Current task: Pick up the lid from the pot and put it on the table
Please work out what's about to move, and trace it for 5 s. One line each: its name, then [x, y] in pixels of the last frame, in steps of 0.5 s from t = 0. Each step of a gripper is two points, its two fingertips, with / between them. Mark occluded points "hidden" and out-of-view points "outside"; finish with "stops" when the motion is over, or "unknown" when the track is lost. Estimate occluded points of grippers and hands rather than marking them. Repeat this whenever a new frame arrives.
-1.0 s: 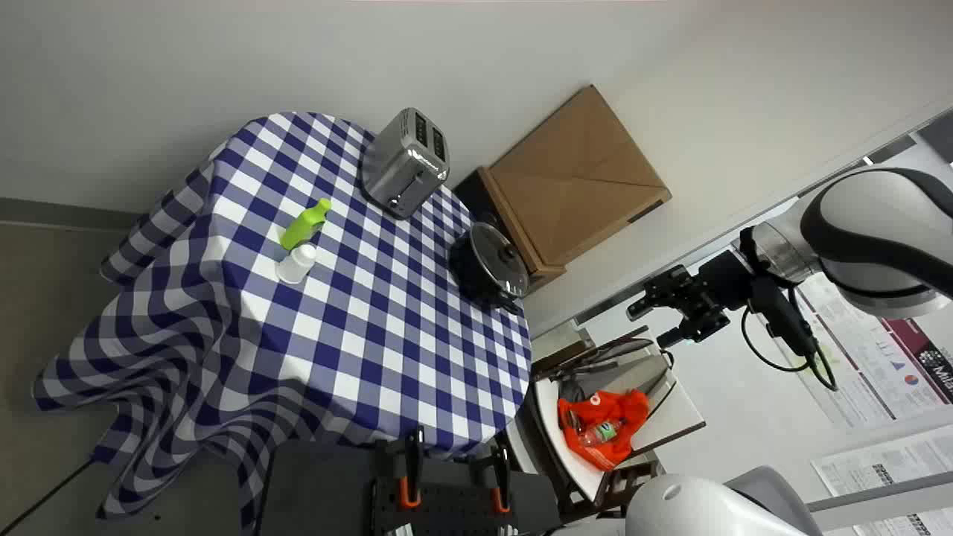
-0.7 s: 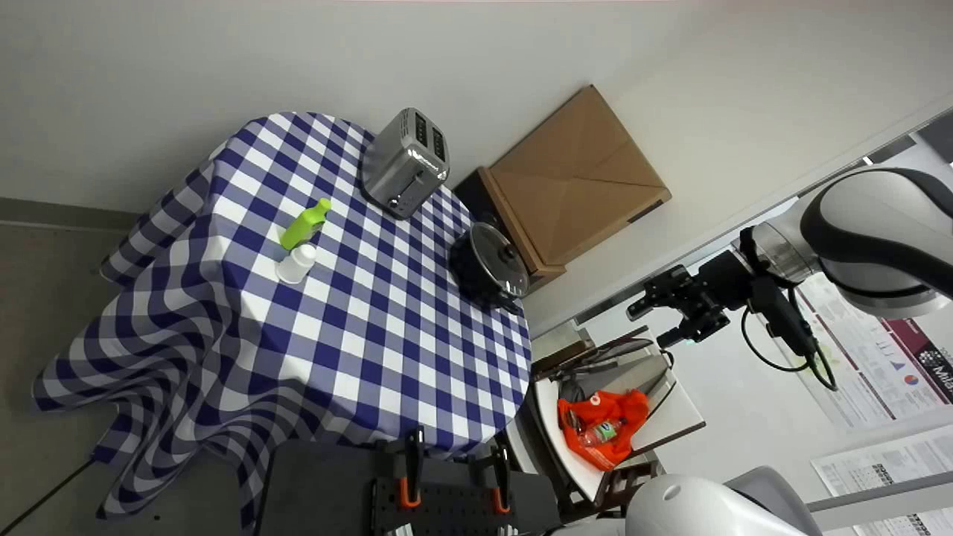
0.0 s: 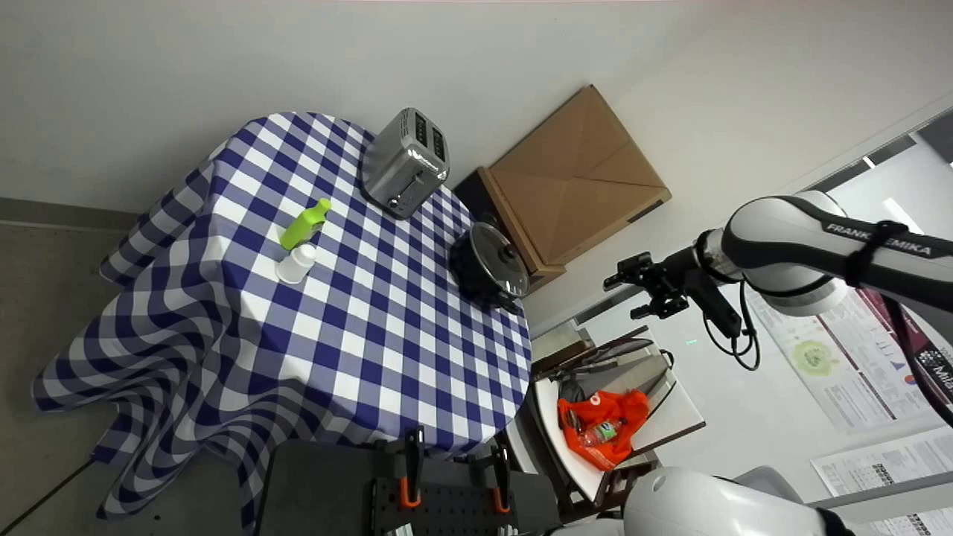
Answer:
glass pot lid with black knob: [499, 259] [499, 259] [499, 259] [499, 259] [499, 259] [499, 259] [499, 259] [500, 258] [511, 253] [518, 252] [475, 284]
gripper: [631, 314]/[605, 289] [609, 280]/[585, 258] [580, 260]/[558, 240] [549, 252]/[528, 232] [533, 261]/[512, 243] [529, 258]/[508, 241] [521, 261]/[502, 246] [517, 256]/[505, 247] [529, 250]/[518, 242] [542, 244]/[531, 238] [490, 273]/[478, 271]

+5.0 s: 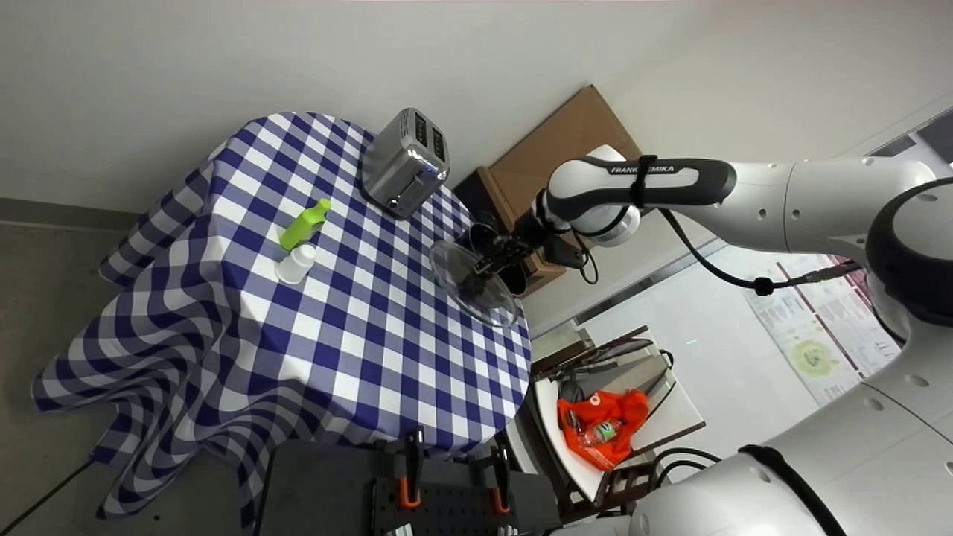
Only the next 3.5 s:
glass pot lid with black knob: [475, 284] [436, 299] [427, 311] [422, 319] [420, 327] stops
gripper: [490, 273]/[478, 271] [454, 285]/[439, 286] [446, 298]/[431, 298] [441, 305]/[426, 306] [439, 317]/[424, 319] [446, 317]/[425, 318] [485, 311]/[460, 300] [534, 295]/[511, 275]

